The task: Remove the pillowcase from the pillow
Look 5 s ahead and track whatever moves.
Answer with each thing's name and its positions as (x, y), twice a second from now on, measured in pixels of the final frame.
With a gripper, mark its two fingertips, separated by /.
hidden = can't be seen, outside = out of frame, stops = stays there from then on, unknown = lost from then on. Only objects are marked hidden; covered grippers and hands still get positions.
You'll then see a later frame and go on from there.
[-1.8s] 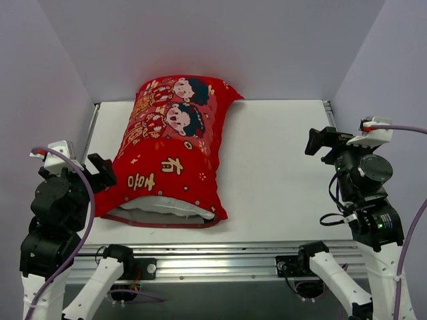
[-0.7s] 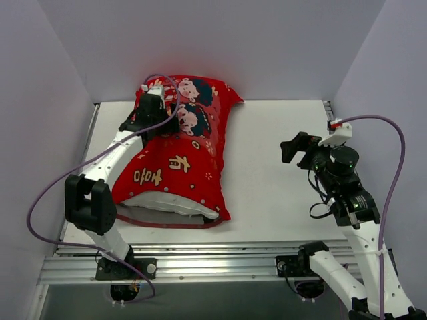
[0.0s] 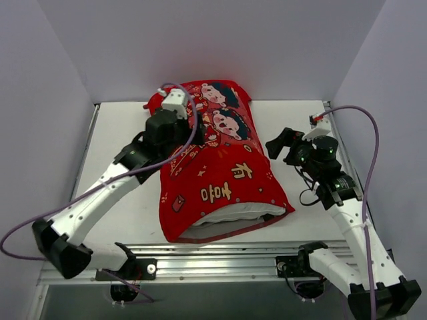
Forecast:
red printed pillowcase: (213, 160) (210, 159) (207, 154) (207, 152) (207, 151) (206, 150) (206, 150) (206, 150) (210, 146) (215, 142) (214, 142)
white pillow: (213, 157) (210, 156) (207, 153) (207, 151) (207, 150) (206, 150) (206, 149) (206, 149) (210, 145) (215, 141) (214, 141)
robot's left gripper: (181, 125)/(205, 128) (163, 176)/(186, 173) (168, 139)/(188, 133) (149, 153)/(168, 146) (159, 172)/(177, 163) (157, 141)/(177, 134) (150, 191)/(166, 182) (165, 191)/(180, 180) (169, 180)/(185, 171) (174, 164)/(190, 156) (163, 159)/(179, 151)
robot's right gripper: (267, 143)/(289, 147) (236, 159)/(255, 160) (210, 171)/(228, 169) (213, 169)/(232, 167) (197, 172)/(215, 168) (193, 172)/(212, 167) (199, 166)/(219, 160) (223, 143)/(238, 143) (229, 154)/(229, 154) (239, 154)/(239, 154) (235, 152)/(235, 152)

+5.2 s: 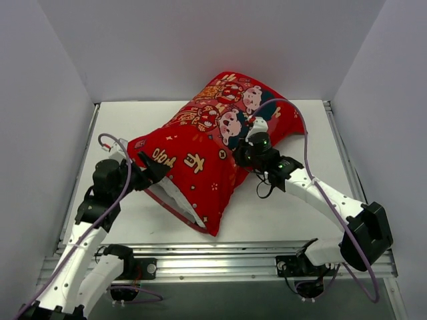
red printed pillowcase: (212, 144) (210, 145) (209, 145) (209, 146) (210, 147) (210, 148) (210, 147) (214, 140) stops
white pillow: (212, 143) (210, 145) (209, 145) (209, 146) (210, 147) (210, 147) (209, 147) (209, 147) (208, 150) stops
robot's left gripper: (154, 175)/(169, 167) (162, 206)/(175, 195) (171, 205)/(184, 194) (177, 196)/(188, 186) (182, 201)/(195, 190) (192, 191)/(193, 191) (188, 191)/(189, 191) (188, 191)/(188, 191) (187, 193)/(187, 193) (183, 202)/(183, 202) (183, 203)/(183, 203)
robot's right gripper: (234, 153)/(234, 153) (225, 156)/(230, 155) (214, 164)/(226, 160) (212, 165)/(225, 160) (212, 168)/(225, 163) (202, 191)/(215, 183) (200, 198)/(210, 191) (227, 165)/(227, 165) (239, 159)/(239, 159) (222, 160)/(228, 158) (168, 151)/(181, 140)

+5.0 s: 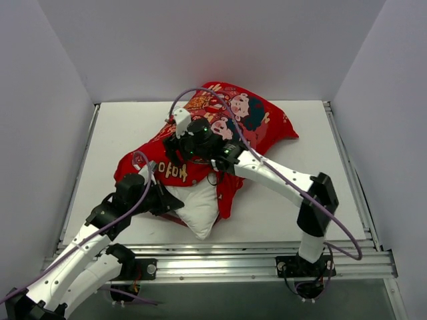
red printed pillowcase: (216, 139) (223, 138) (242, 152) (252, 149) (258, 138) (258, 134) (247, 129) (224, 125) (190, 132) (156, 138) (153, 137)
white pillow: (207, 153) (208, 153) (221, 163) (229, 159) (235, 147) (235, 144) (227, 145) (214, 152) (192, 150) (170, 149) (168, 147)
robot's left gripper: (183, 203)/(183, 203) (179, 202)/(179, 202) (172, 200)/(172, 200) (183, 191)/(183, 191) (185, 171)/(186, 171) (184, 164)/(185, 164) (179, 170)/(179, 170) (208, 203)/(208, 203) (245, 216)/(245, 217) (228, 170)/(238, 173) (211, 163)/(230, 168)
robot's right gripper: (166, 152)/(179, 141) (175, 134)/(175, 134) (212, 118)/(212, 118) (212, 131)/(224, 127) (216, 181)/(232, 177) (234, 184)/(234, 184) (256, 165)/(256, 165) (250, 160)/(250, 160) (233, 156)/(233, 156) (227, 123)/(237, 122) (235, 149)/(254, 146)

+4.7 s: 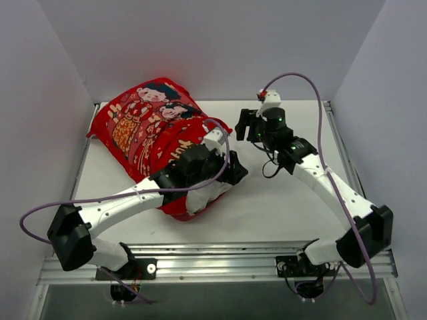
red printed pillowcase: (153, 137) (153, 137) (153, 137) (153, 137) (153, 137) (154, 136) (157, 134) (177, 133) (201, 135) (197, 138) (205, 139)
white pillow: (166, 147) (169, 147) (170, 147) (170, 147) (171, 147) (173, 146) (179, 140) (200, 142) (223, 154) (216, 163) (215, 166)
robot's left gripper: (229, 163)/(247, 170) (191, 177)/(211, 179) (170, 195)/(189, 195) (168, 203)/(187, 203) (174, 208)/(189, 209) (183, 207)/(183, 207) (183, 199)/(183, 199) (166, 174)/(166, 174) (167, 182)/(169, 181) (151, 185)/(164, 177) (169, 175)/(184, 168)
robot's right gripper: (237, 127)/(253, 126) (218, 174)/(239, 169) (193, 198)/(214, 193) (194, 198)/(205, 196) (199, 193)/(199, 193) (201, 185)/(201, 185) (208, 152)/(208, 152) (240, 159)/(240, 159) (259, 185)/(259, 185) (220, 193)/(237, 179) (232, 172)/(255, 165)

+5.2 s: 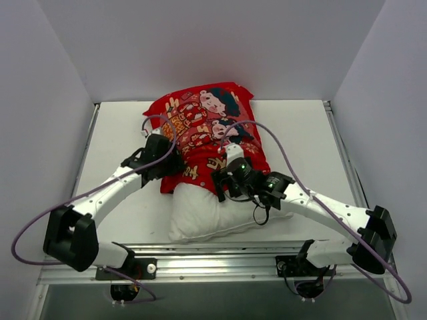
red printed pillowcase: (209, 139) (251, 143) (252, 143) (252, 143) (254, 141) (260, 141) (268, 149) (264, 151) (259, 154) (259, 152) (263, 158)
white pillow: (216, 166) (231, 155) (230, 151) (230, 151) (228, 149) (222, 148) (216, 158) (216, 163) (217, 165) (222, 168) (223, 172)
robot's left gripper: (170, 170)/(186, 164) (172, 133)/(187, 127) (144, 149)/(165, 141) (168, 183)/(187, 177) (181, 180)/(182, 180) (151, 154)/(151, 154) (137, 172)/(147, 165) (152, 144)/(173, 139) (179, 147)/(190, 143) (184, 153)/(184, 153) (170, 149)/(170, 149)
robot's right gripper: (216, 191)/(236, 181) (180, 188)/(198, 176) (191, 168)/(212, 156) (217, 159)/(241, 151) (224, 158)/(231, 157) (269, 137)/(269, 137) (274, 145)/(277, 146) (248, 144)/(265, 143) (226, 127)/(246, 123) (201, 128)/(220, 120) (230, 119)/(231, 119)

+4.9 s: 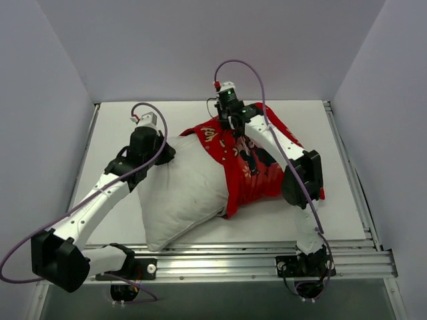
red printed pillowcase: (260, 157) (279, 160) (285, 165) (276, 161) (274, 157) (258, 151) (257, 149) (256, 139) (250, 133) (254, 133) (255, 133)
white pillow: (220, 174) (240, 154) (245, 141) (238, 141) (237, 139) (221, 136) (220, 137) (214, 142) (206, 145) stops
robot's left gripper: (172, 150)/(172, 150) (127, 142)/(127, 142) (150, 140)/(170, 134) (174, 116)/(193, 111) (177, 151)/(195, 145) (157, 164)/(178, 158) (164, 107)/(183, 102) (166, 153)/(184, 145) (165, 162)/(188, 161) (180, 161)/(201, 171) (184, 160)/(201, 165)
robot's right gripper: (227, 121)/(227, 121) (264, 103)/(264, 103) (244, 106)/(261, 106) (262, 122)/(286, 126) (250, 134)/(272, 134) (231, 128)/(252, 124) (245, 134)/(268, 136) (237, 132)/(259, 131) (233, 126)/(254, 123) (240, 133)/(263, 132) (227, 168)/(248, 166)

